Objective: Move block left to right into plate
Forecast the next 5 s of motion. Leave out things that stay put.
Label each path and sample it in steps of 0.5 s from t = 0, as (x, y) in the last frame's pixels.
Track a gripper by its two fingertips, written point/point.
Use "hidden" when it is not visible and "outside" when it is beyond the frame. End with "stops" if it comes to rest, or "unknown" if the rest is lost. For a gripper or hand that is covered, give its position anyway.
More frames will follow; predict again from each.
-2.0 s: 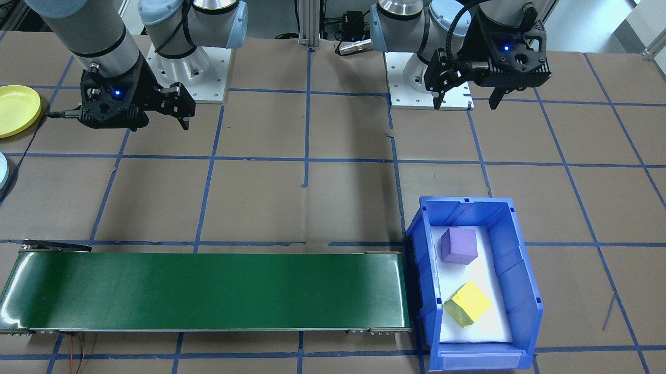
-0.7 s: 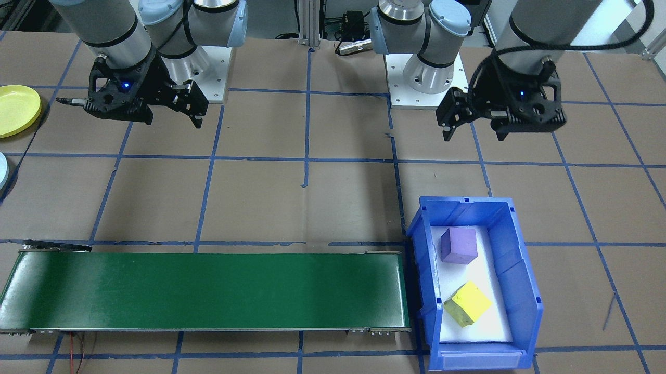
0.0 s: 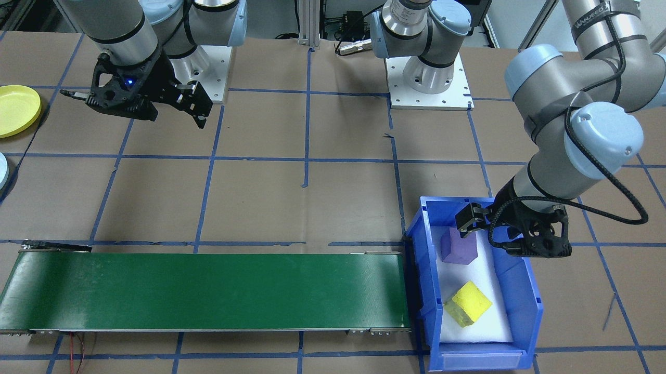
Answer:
purple block: (459, 245) (459, 245) (459, 246) (459, 248) (459, 250) (429, 262) (386, 278) (362, 283) (347, 282) (332, 282) (315, 282)
robot's left gripper: (507, 234)/(463, 233) (494, 239)/(455, 238) (474, 245)/(452, 244) (476, 250)/(461, 249) (484, 245)/(466, 245) (425, 255)/(406, 256) (395, 272)/(357, 272) (397, 272)/(352, 270) (449, 273)/(400, 270) (497, 288)/(448, 280) (501, 302)/(457, 280)
robot's right gripper: (201, 124)/(156, 118) (203, 124)/(157, 120) (192, 125)/(145, 122) (191, 126)/(144, 122) (191, 125)/(144, 122) (191, 125)/(144, 122) (189, 125)/(141, 122) (189, 135)/(141, 132) (200, 180)/(153, 180) (215, 237)/(169, 239) (227, 266)/(184, 266)

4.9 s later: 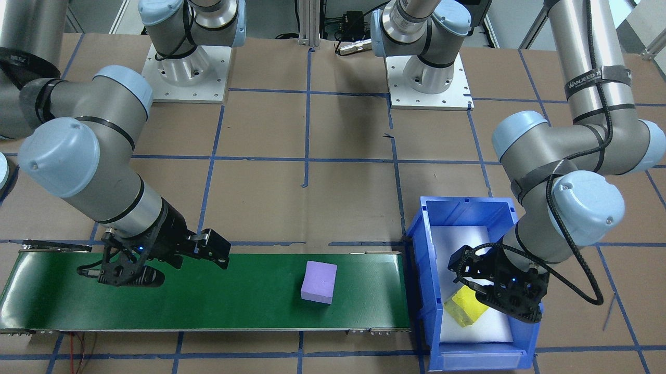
purple block: (318, 282) (302, 282) (286, 282) (270, 282) (253, 283) (237, 284) (220, 285) (149, 273) (76, 260) (30, 252) hidden
yellow block: (468, 303) (468, 303) (469, 306) (471, 286) (474, 254) (436, 256) (397, 258) (390, 268) (384, 280) (374, 287) (358, 286)
robot's left gripper: (502, 299)/(457, 280) (493, 312)/(455, 285) (483, 318)/(462, 301) (492, 304)/(472, 293) (487, 253)/(463, 248) (434, 224)/(411, 222) (411, 252)/(388, 252) (406, 278)/(381, 278) (413, 283)/(370, 282) (416, 276)/(370, 275) (457, 219)/(406, 218)
robot's right gripper: (225, 263)/(182, 263) (229, 272)/(187, 272) (229, 273)/(187, 273) (234, 275)/(193, 273) (236, 275)/(196, 273) (237, 276)/(198, 274) (239, 283)/(200, 280) (220, 291)/(208, 291) (145, 293)/(131, 296) (6, 228)/outside outside

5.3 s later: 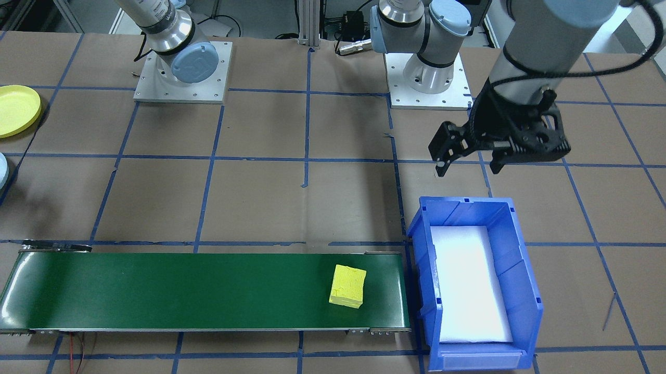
yellow block: (348, 286) (331, 286) (315, 286) (298, 286) (280, 286) (263, 287) (244, 287) (227, 287) (210, 287) (193, 288) (175, 289)
robot's left gripper: (491, 170)/(441, 173) (492, 119)/(441, 120) (491, 113)/(440, 111) (496, 115)/(444, 112) (496, 117)/(444, 115) stops
robot's right gripper: outside outside outside (61, 212)/(17, 220) (123, 237)/(80, 239) (177, 267)/(140, 262) (184, 278)/(148, 272) (188, 275)/(152, 270) (195, 274)/(158, 269) (195, 278)/(159, 274) (193, 283)/(163, 281)

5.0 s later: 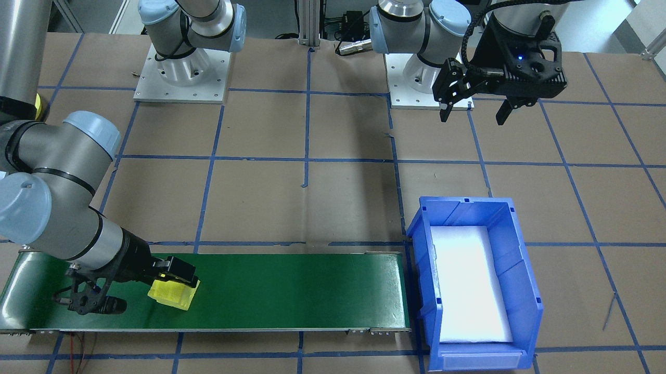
yellow block: (174, 289) (110, 269) (47, 249) hidden hidden hidden hidden (15, 101) stops
robot's right gripper: (192, 284)/(164, 282) (160, 291)/(149, 293) (65, 251)/(50, 254) outside outside (10, 103)/outside (5, 101)/outside (2, 129)/outside (63, 181)/(16, 188) (140, 161)/(89, 164) (200, 135)/(150, 137)

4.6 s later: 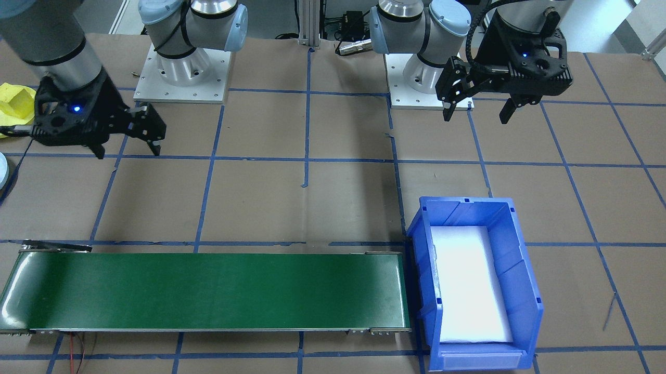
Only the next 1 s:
robot's right gripper: (156, 153)/(104, 156) (205, 135)/(155, 136) (205, 139)/(156, 138)

